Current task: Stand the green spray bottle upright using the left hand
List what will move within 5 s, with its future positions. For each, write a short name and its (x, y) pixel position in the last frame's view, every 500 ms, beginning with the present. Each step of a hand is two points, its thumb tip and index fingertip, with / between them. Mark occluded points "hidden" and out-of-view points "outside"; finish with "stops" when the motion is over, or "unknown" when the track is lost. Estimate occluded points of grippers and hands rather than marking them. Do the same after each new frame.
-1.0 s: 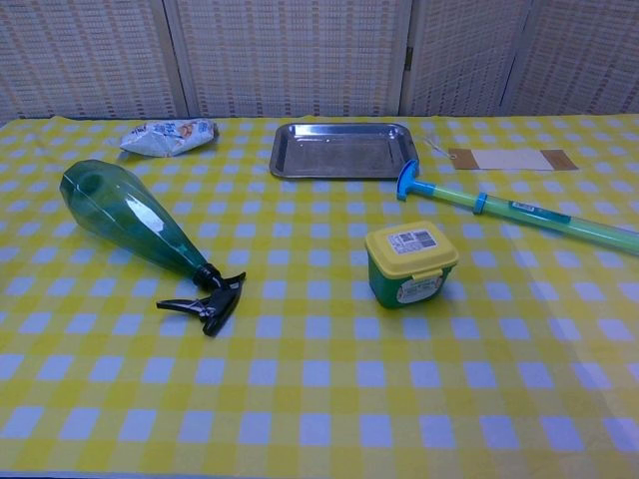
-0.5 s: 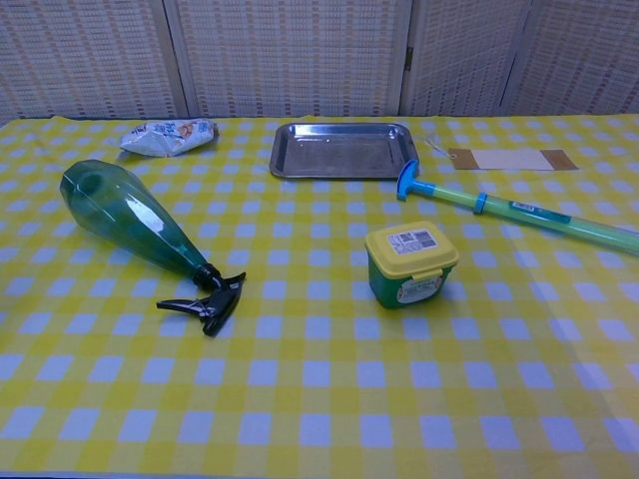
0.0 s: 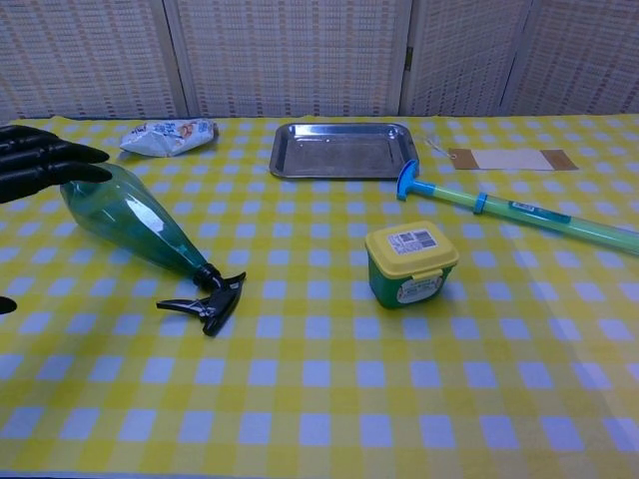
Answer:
green spray bottle: (144, 234) (144, 234) (144, 234) (144, 234) (144, 234) (144, 234) (139, 234) (131, 227) (114, 190) (85, 138) (81, 132)
left robot hand: (14, 305)/(109, 176) (122, 283)/(219, 193) (169, 286)/(266, 217) (169, 285)/(261, 224) (160, 280)/(248, 224) (166, 281)/(236, 238) (165, 277)/(205, 247) (165, 259)/(191, 229) (150, 203)/(163, 166) (116, 118)/(117, 74) (90, 86)/(81, 37)

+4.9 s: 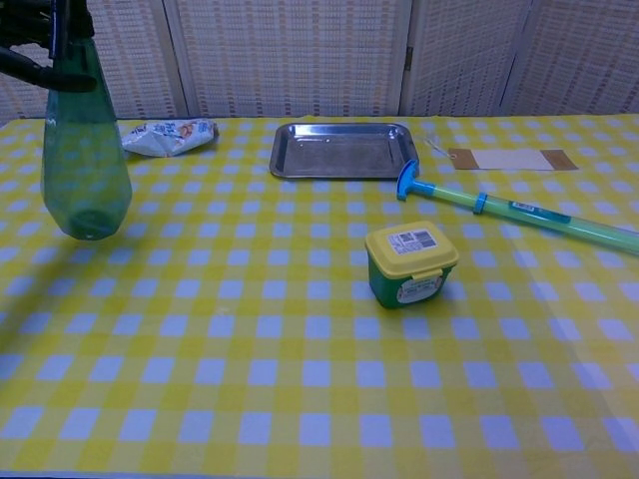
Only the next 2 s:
green spray bottle: (82, 130) (78, 148) (84, 157) (61, 165) (58, 170)
left robot hand: (93, 84)/(85, 35) (73, 99)/(57, 49) (78, 107)/(74, 62) (66, 115)/(62, 51) (41, 132)/(34, 57)

